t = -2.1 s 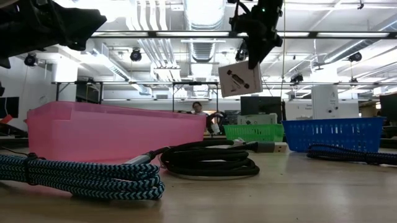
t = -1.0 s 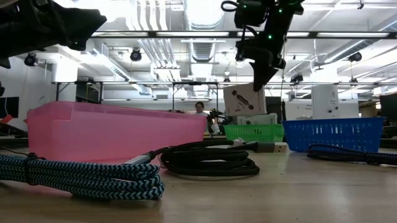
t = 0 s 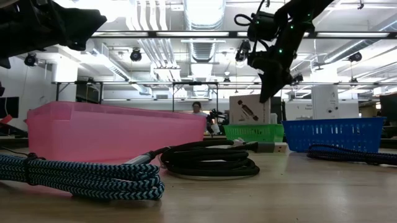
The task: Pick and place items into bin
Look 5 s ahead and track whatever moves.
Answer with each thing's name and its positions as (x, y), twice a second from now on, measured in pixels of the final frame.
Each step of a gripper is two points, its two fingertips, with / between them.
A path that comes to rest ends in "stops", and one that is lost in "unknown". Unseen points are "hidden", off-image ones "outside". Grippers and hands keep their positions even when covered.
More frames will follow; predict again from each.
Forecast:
small white box with product picture: (250, 110) (251, 115) (252, 120) (253, 125) (255, 128) stops
robot's right gripper: (262, 104)/(263, 104) (264, 112)/(265, 112) (264, 115)/(265, 115) (267, 119)/(268, 119) (268, 122)/(269, 123) (267, 122)/(270, 123) (266, 108)/(268, 109) (264, 81)/(266, 84) (263, 81)/(266, 84) (253, 97)/(257, 99) (248, 128)/(257, 132)

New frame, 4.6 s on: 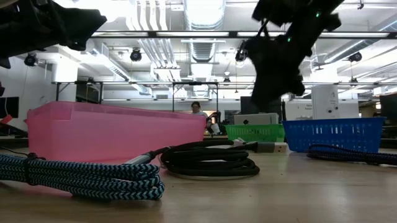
bundled white cable: (231, 145) (231, 145) (231, 145) (231, 145) (231, 145) (231, 145) (232, 145) (235, 144) (237, 137) (221, 108) (191, 62)
blue plastic basket: (334, 135) (336, 135) (339, 135) (339, 135) (340, 130) (350, 135) stops
robot's right gripper: (253, 106)/(257, 110) (244, 124)/(254, 130) (240, 121)/(250, 125) (242, 139)/(253, 140) (242, 150)/(253, 150) (246, 141)/(256, 141) (253, 146)/(262, 146) (261, 152)/(265, 152) (259, 148)/(259, 148) (239, 112)/(239, 112) (191, 74)/(191, 74)

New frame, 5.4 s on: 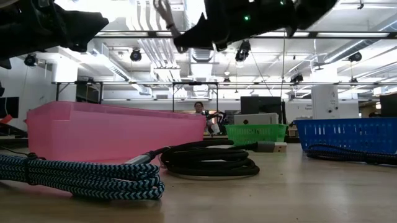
bundled white cable: (169, 22) (184, 28) (187, 34) (188, 39) (189, 43) (189, 46) (190, 47) (190, 49) (191, 55) (183, 50) (170, 56)
robot's left gripper: (109, 26)/(104, 22) (109, 27)/(105, 23) (119, 16)/(116, 11) (156, 19)/(155, 15) (180, 25)/(180, 21) (181, 26)/(181, 23) (182, 23)/(182, 20) (181, 23)/(181, 23) (183, 26)/(183, 26) (175, 21)/(175, 21) (165, 33)/(165, 33)
robot's right gripper: (175, 43)/(175, 43) (186, 49)/(186, 49) (188, 53)/(188, 53) (189, 60)/(189, 60) (189, 63)/(189, 63) (190, 66)/(190, 66) (190, 67)/(190, 67) (190, 68)/(190, 68) (191, 71)/(191, 71) (193, 76)/(192, 75) (194, 82)/(194, 81)

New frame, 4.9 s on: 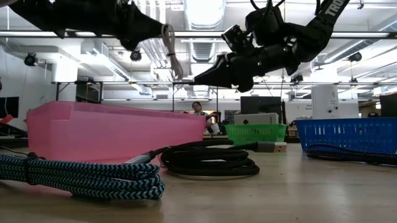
bundled white cable: (172, 52) (164, 74) (155, 92) (145, 109) (142, 120) hidden hidden hidden hidden hidden hidden
robot's left gripper: (166, 28)/(166, 28) (162, 50)/(162, 50) (153, 70)/(153, 70) (148, 86)/(148, 86) (150, 100)/(150, 99) (148, 111)/(148, 111) (149, 113)/(149, 113) (148, 112)/(151, 111) (159, 87)/(163, 84) (159, 87)/(161, 85) (159, 86)/(160, 87)

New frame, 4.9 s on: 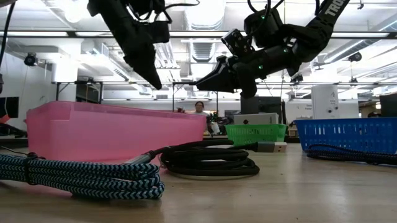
robot's left gripper: (160, 86)/(160, 86) (133, 91)/(134, 92) (136, 65)/(136, 66) (122, 76)/(119, 77) (118, 99)/(113, 100) (116, 113)/(109, 114) (116, 124)/(110, 125) (115, 131)/(108, 133) (116, 131)/(109, 134) (106, 129)/(109, 135) (99, 130)/(105, 136)
robot's right gripper: (196, 87)/(195, 86) (196, 87)/(195, 86) (196, 88)/(195, 86) (197, 90)/(196, 89) (198, 93)/(197, 92) (198, 93)/(198, 92) (198, 93)/(198, 92) (198, 93)/(198, 92) (198, 93)/(198, 92) (198, 93)/(198, 92) (200, 97)/(199, 96)

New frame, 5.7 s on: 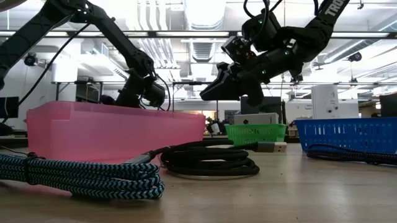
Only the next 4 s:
robot's left gripper: (103, 132)/(110, 138) (95, 137)/(102, 144) (97, 138)/(105, 144) (102, 138)/(110, 145) (105, 138)/(111, 145) (111, 138)/(115, 145) (115, 137)/(118, 144) (119, 138)/(122, 144) (121, 139)/(123, 144)

